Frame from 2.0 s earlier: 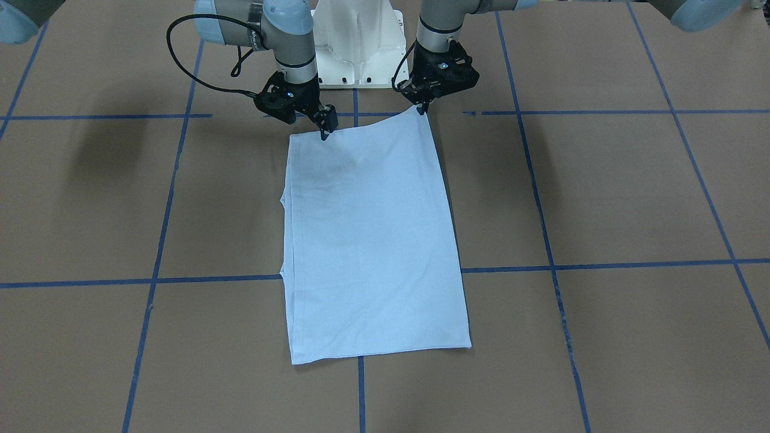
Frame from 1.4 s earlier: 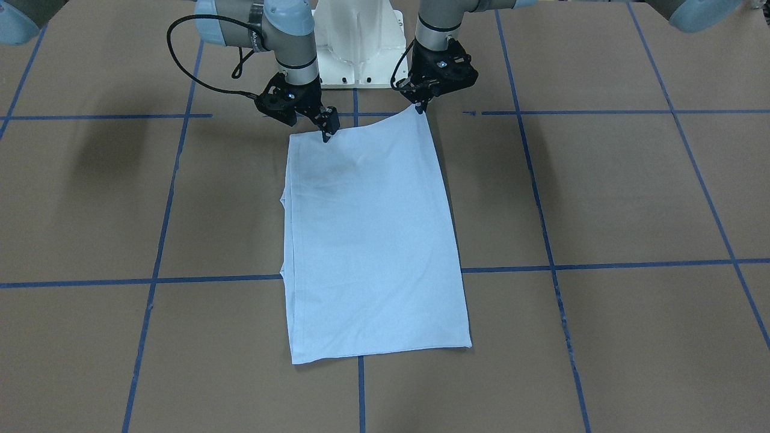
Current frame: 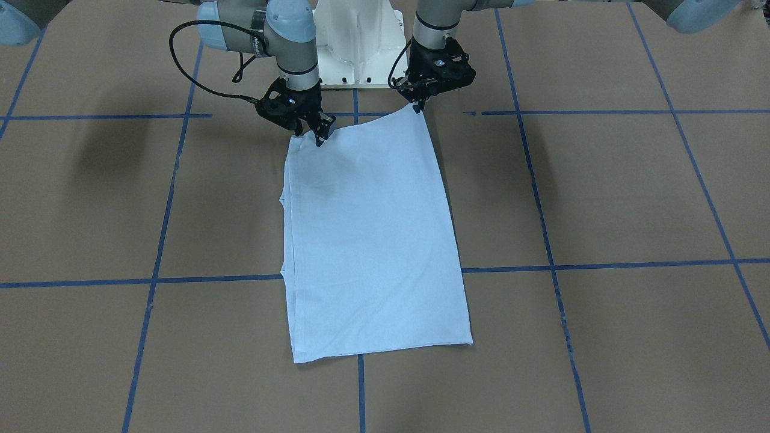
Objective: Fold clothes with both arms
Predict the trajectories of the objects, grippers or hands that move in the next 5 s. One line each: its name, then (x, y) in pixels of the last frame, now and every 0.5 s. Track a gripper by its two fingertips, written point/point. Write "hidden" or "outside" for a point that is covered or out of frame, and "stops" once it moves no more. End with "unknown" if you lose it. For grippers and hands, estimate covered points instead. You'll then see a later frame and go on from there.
light blue garment: (372, 241) (372, 239) (372, 235) (369, 210) (367, 185) (366, 176) (366, 192) (367, 208) (368, 220) (368, 229) (369, 239)
robot's left gripper: (418, 111)/(417, 111) (417, 111)/(416, 111) (416, 111)/(415, 111) (415, 106)/(414, 106) (411, 62)/(410, 62) (413, 63)/(413, 63) (421, 116)/(420, 116) (427, 149)/(426, 149) (434, 180)/(433, 180) (436, 206)/(436, 206) (459, 264)/(458, 265)
robot's right gripper: (320, 144)/(299, 134) (315, 142)/(308, 139) (317, 142)/(316, 141) (317, 126)/(316, 125) (323, 76)/(321, 76) (316, 87)/(314, 86) (309, 131)/(307, 131) (311, 165)/(309, 164) (319, 204)/(317, 203) (322, 226)/(320, 225) (326, 276)/(319, 272)

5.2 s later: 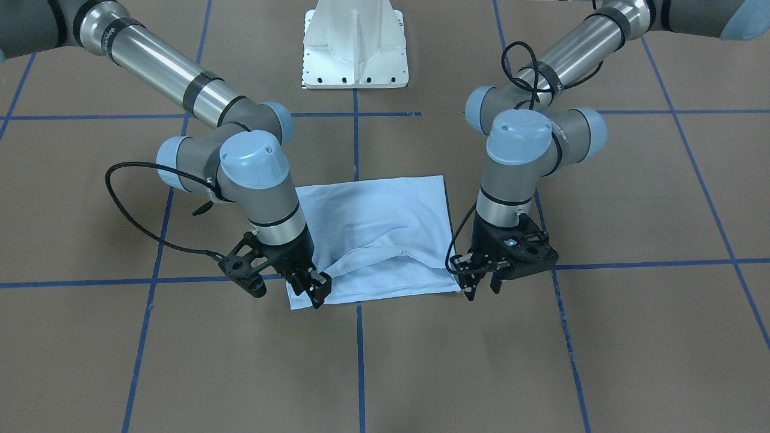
robot's left gripper: (487, 288)/(468, 293) (535, 313)/(489, 322) (644, 333)/(588, 333) outside outside outside outside outside outside outside outside
robot's right gripper: (318, 300)/(305, 291) (302, 328)/(268, 305) (179, 344)/(133, 328) outside outside outside outside outside outside outside outside

